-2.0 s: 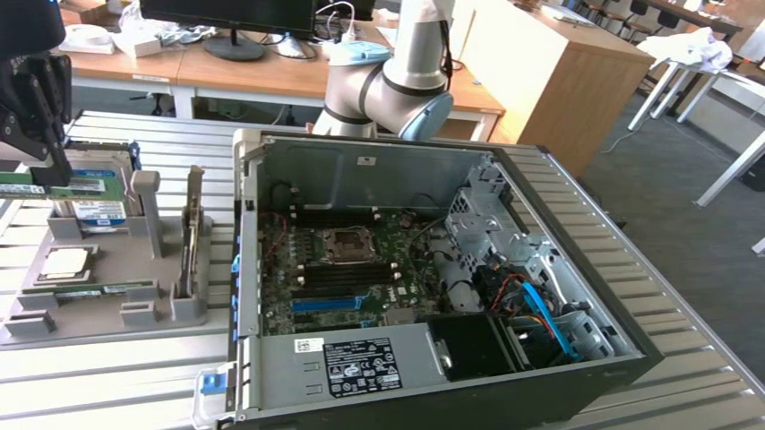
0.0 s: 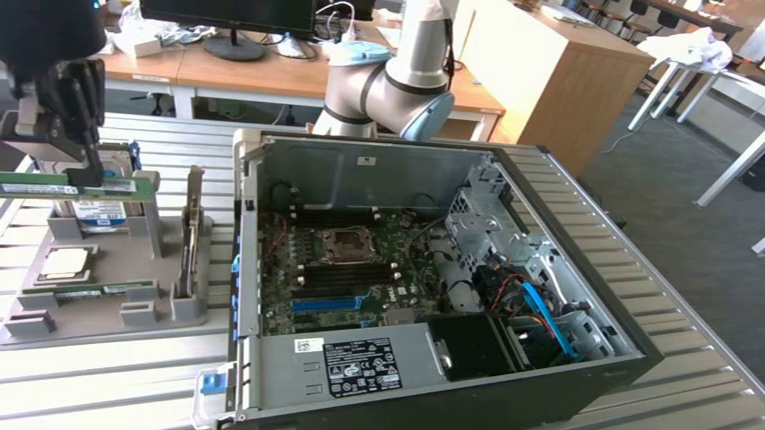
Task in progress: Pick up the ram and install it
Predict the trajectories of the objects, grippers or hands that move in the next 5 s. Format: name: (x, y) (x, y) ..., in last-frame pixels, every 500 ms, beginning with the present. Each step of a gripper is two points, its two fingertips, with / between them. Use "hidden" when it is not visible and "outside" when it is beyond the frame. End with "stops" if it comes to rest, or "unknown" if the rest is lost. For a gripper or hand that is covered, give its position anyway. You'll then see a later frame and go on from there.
green RAM stick: (69, 186) (81, 187) (93, 188) (109, 188) (124, 188) (140, 188) (157, 189) (170, 189) (183, 189) (198, 190) (213, 190)
gripper: (91, 181)/(90, 183) (104, 182)/(104, 183) (120, 182)/(119, 183) (134, 183)/(134, 184) (149, 183)/(149, 184) (164, 183)/(163, 185) (178, 184)/(178, 185) (192, 184)/(191, 185) (206, 185)/(206, 186) (220, 185)/(220, 186) (236, 186)/(236, 187)

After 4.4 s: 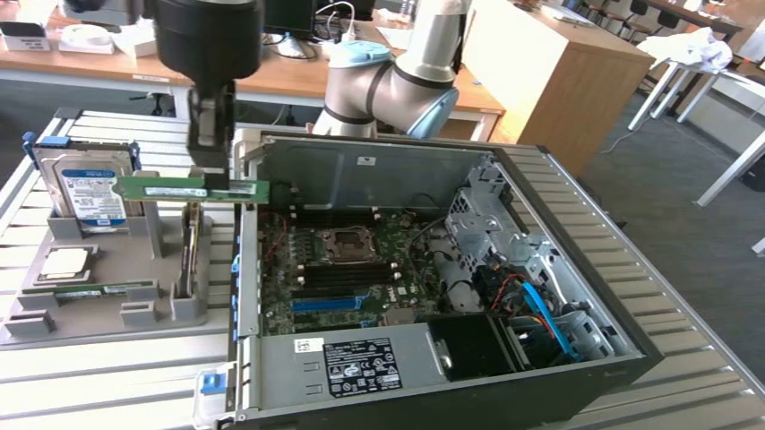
green RAM stick: (195, 190) (210, 190) (225, 191) (241, 191) (256, 191) (272, 191) (289, 191) (303, 192) (317, 192) (330, 192) (340, 193)
gripper: (217, 185)/(217, 186) (233, 185)/(233, 187) (248, 186)/(248, 187) (262, 186)/(262, 187) (276, 187)/(276, 188) (291, 187)/(291, 188) (305, 187)/(305, 189) (320, 188)/(320, 189) (334, 188)/(334, 189) (348, 189)/(348, 190) (360, 189)/(360, 190)

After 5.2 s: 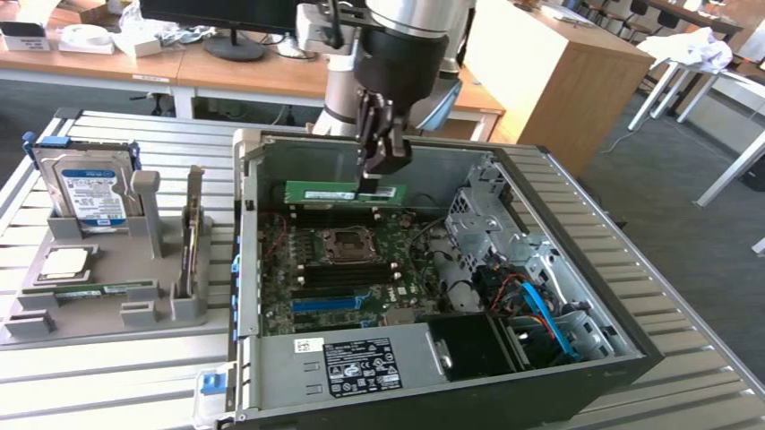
green RAM stick: (344, 193) (356, 193) (366, 194) (374, 195) (378, 195) (380, 195) (379, 193) (378, 190) (376, 186) (375, 183) (374, 179)
gripper: (364, 189)/(365, 190) (376, 189)/(376, 190) (385, 190)/(385, 191) (393, 190)/(393, 191) (400, 190)/(400, 191) (400, 190)/(400, 191) (399, 189)/(400, 190) (398, 186)/(398, 187) (396, 182)/(397, 183) (395, 179)/(395, 180) (394, 176)/(394, 177)

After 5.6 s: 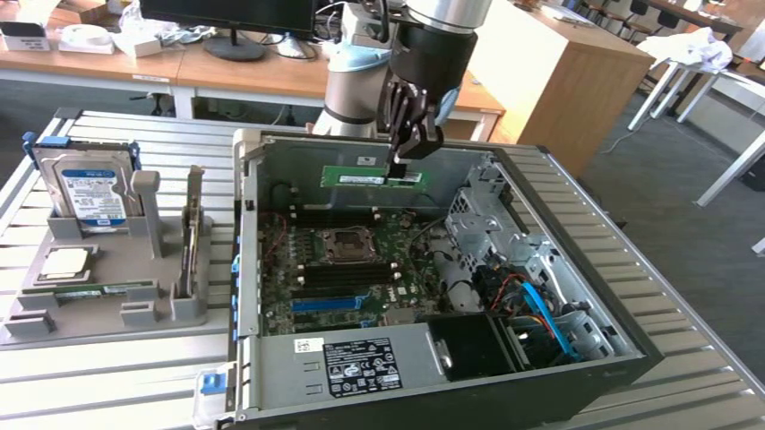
green RAM stick: (373, 178) (372, 180) (372, 182) (372, 185) (372, 188) (372, 190) (371, 192) stops
gripper: (393, 174)/(393, 175) (393, 175)/(393, 176) (392, 178)/(392, 179) (391, 181)/(391, 182) (390, 184)/(390, 185) (389, 186)/(390, 187) (389, 188)/(389, 189) stops

